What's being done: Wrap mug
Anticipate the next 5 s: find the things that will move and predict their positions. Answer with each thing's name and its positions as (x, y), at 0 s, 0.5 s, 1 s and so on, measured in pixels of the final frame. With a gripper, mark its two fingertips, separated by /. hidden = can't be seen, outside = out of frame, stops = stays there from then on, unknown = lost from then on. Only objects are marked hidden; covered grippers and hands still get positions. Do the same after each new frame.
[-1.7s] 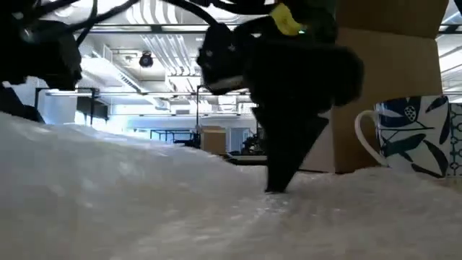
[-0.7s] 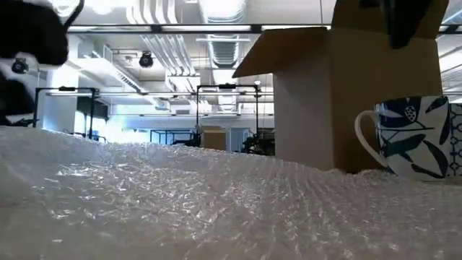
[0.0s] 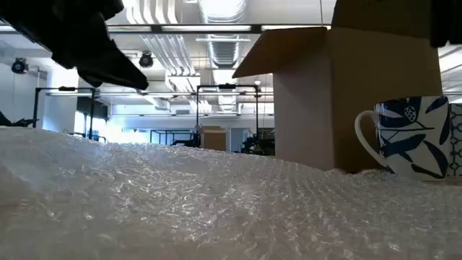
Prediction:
white mug with blue leaf pattern: (409, 138) (409, 138) (409, 138) (401, 129) (363, 101) (279, 82) (217, 114) (208, 131) (217, 139) (216, 143) (219, 126)
left gripper: (147, 86)/(142, 89) (139, 87)/(134, 90) (135, 87)/(131, 90) (136, 85)/(132, 89) (137, 85)/(134, 89) (138, 85)/(134, 89) (138, 85)/(135, 89) (141, 82)/(137, 87) (144, 78)/(141, 83) (147, 75)/(144, 79) (146, 79)/(142, 83)
right gripper: (435, 46)/(443, 45) (418, 79)/(425, 79) (406, 105)/(413, 103) (400, 110)/(406, 106) (359, 84)/(366, 81) (271, 55)/(279, 56) (205, 91)/(214, 94) (191, 114)/(200, 116) (197, 130)/(204, 131) (192, 138)/(200, 138) (198, 117)/(205, 119)

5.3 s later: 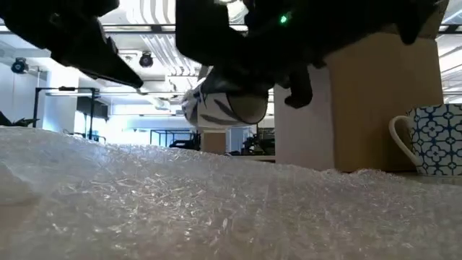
white mug with blue leaf pattern: (225, 102) (207, 137) (203, 146) (209, 139) (228, 139) (250, 143) stops
right gripper: (201, 88)/(209, 90) (189, 120)/(200, 128) (182, 129)/(202, 144) (193, 108)/(216, 122) (206, 96)/(227, 105) (231, 82)/(246, 87) (239, 100)/(247, 103) (242, 107)/(247, 111) (246, 94)/(253, 103) (253, 96)/(264, 113) (260, 111)/(271, 128)

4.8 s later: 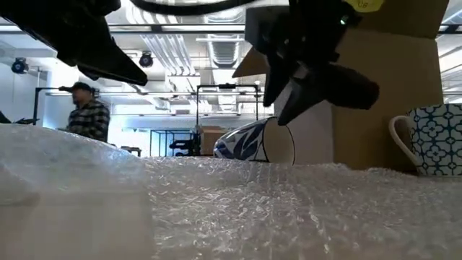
white mug with blue leaf pattern: (256, 144) (248, 145) (245, 145) (244, 140) (244, 133) (243, 126) (239, 131) (236, 135) (235, 140) stops
left gripper: (147, 81)/(144, 85) (147, 81)/(144, 85) (148, 81)/(144, 85) (149, 98)/(145, 101) (152, 125)/(147, 128) (154, 153)/(148, 155) (165, 141)/(156, 150) (170, 123)/(162, 133) (172, 101)/(166, 109) (173, 91)/(169, 99) (174, 91)/(171, 99)
right gripper: (266, 105)/(281, 124) (251, 119)/(257, 133) (241, 120)/(245, 128) (236, 114)/(239, 121) (235, 104)/(239, 111) (235, 94)/(238, 102) (234, 95)/(237, 103) (254, 79)/(258, 87) (288, 50)/(293, 58) (342, 37)/(348, 45) (409, 33)/(416, 41)

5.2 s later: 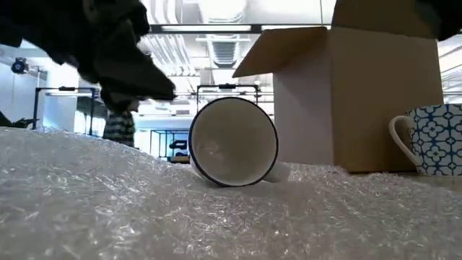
white mug with blue leaf pattern: (234, 142) (234, 142) (233, 142) (231, 142) (225, 142) stops
bubble wrap sheet: (212, 201) (212, 201) (212, 200) (214, 195) (200, 183) (174, 180) (163, 169) (164, 158) (163, 155) (160, 156) (157, 157)
left gripper: (174, 90)/(171, 99) (157, 140)/(153, 147) (152, 146)/(148, 152) (153, 145)/(148, 151) (157, 143)/(152, 148) (162, 145)/(157, 150) (163, 88)/(146, 109) (149, 74)/(147, 66) (136, 112)/(162, 53) (154, 121)/(172, 81) (173, 130)/(182, 109)
right gripper: (436, 32)/(443, 40) outside outside outside outside (287, 194)/(309, 207) (245, 134)/(262, 160) (228, 101)/(241, 135) (247, 105)/(259, 136) (272, 83)/(281, 100) (296, 60)/(304, 65)

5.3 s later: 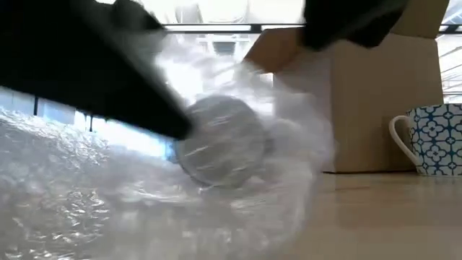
white mug with blue leaf pattern: (222, 142) (211, 141) (204, 141) (198, 142) (192, 143) (195, 143) (202, 143) (211, 142) stops
bubble wrap sheet: (156, 157) (140, 145) (136, 135) (128, 120) (115, 123) (115, 130) (137, 146) (185, 174) (217, 191) (219, 191) (225, 188)
left gripper: (184, 136)/(188, 126) (38, 141)/(50, 127) (4, 85)/(11, 74) (21, 38)/(33, 31) outside outside outside (36, 15)/(44, 8) (48, 37)/(55, 28) (46, 55)/(55, 47) (61, 78)/(70, 71)
right gripper: (310, 46)/(318, 43) (321, 100)/(333, 110) (269, 127)/(274, 129) (245, 113)/(251, 115) (234, 112)/(242, 115) (237, 106)/(244, 110) (263, 103)/(270, 105) (310, 106)/(319, 106) (332, 108)/(341, 110) (344, 104)/(361, 112) (326, 113)/(341, 121)

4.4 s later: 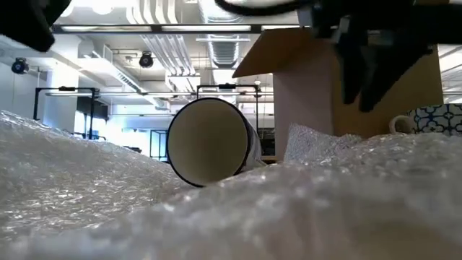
bubble wrap sheet: (218, 192) (223, 189) (229, 185) (204, 161) (204, 174) (217, 192) (218, 191) (228, 184) (188, 143) (169, 122) (167, 116)
left gripper: (43, 51)/(52, 42) (58, 73)/(67, 66) (72, 96)/(82, 90) (82, 115)/(92, 109) (93, 108)/(102, 103) (108, 96)/(115, 91) (147, 101)/(153, 96) (181, 122)/(188, 115) (178, 132)/(186, 126) (174, 132)/(181, 126) (165, 112)/(174, 107)
right gripper: (348, 103)/(365, 110) (329, 111)/(345, 119) (311, 119)/(325, 128) (288, 103)/(299, 110) (281, 78)/(289, 83) (314, 97)/(337, 107) (312, 122)/(345, 139) (273, 109)/(302, 130) (277, 96)/(287, 104) (281, 96)/(286, 101) (282, 92)/(286, 96)

